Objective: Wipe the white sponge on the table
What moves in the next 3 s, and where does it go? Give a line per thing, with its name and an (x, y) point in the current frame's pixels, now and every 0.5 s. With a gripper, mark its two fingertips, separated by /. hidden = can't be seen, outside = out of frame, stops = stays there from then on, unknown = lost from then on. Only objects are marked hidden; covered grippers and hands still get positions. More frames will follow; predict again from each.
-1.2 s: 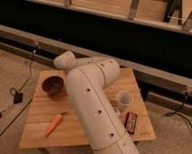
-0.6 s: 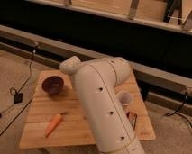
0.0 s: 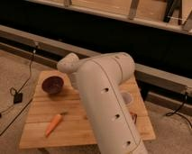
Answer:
robot's right gripper: (78, 100)/(90, 91) (78, 105)/(93, 93) (74, 104)/(90, 93) (58, 100)/(79, 92) (52, 97)/(73, 91) stops

